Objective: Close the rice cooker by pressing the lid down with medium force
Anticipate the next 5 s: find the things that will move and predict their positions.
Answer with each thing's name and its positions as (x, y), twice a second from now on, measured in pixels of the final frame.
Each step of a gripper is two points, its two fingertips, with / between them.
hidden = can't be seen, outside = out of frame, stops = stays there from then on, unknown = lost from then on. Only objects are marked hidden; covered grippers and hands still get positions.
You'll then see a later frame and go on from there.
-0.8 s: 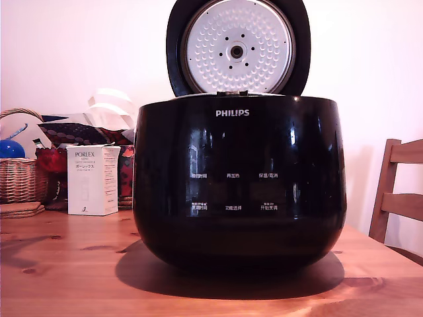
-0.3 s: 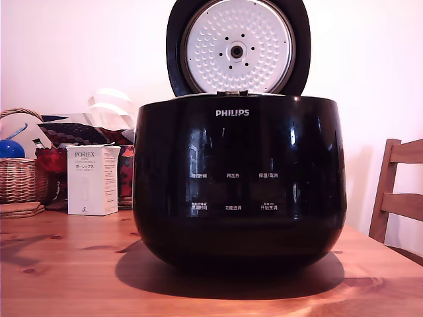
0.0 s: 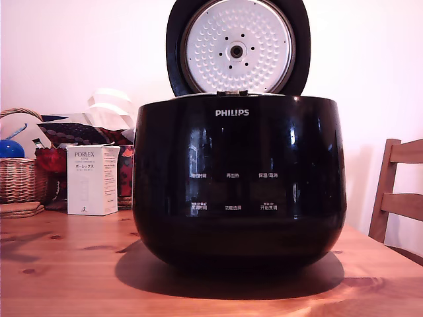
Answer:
black rice cooker lid: (238, 48) (238, 48) (238, 48) (238, 48) (237, 49) (237, 49) (236, 51) (236, 53) (238, 55) (239, 60) (240, 71)
black robot gripper: outside outside outside (223, 22)/(218, 18) (219, 22)/(213, 19) (213, 22)/(207, 21) (210, 28)/(204, 27) (208, 33)/(201, 33) (210, 44)/(203, 44) (214, 55)/(206, 56) (216, 62)/(208, 64)

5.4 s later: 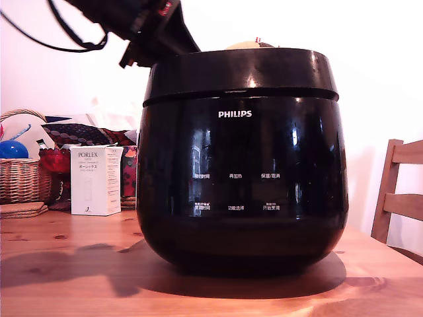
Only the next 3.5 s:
black robot gripper: (208, 62)/(200, 63) (211, 60)/(204, 61) (215, 58)/(208, 59) (219, 55)/(212, 57) (214, 54)/(207, 56) (210, 58)/(202, 61) (175, 33)/(168, 37) (139, 9)/(133, 13)

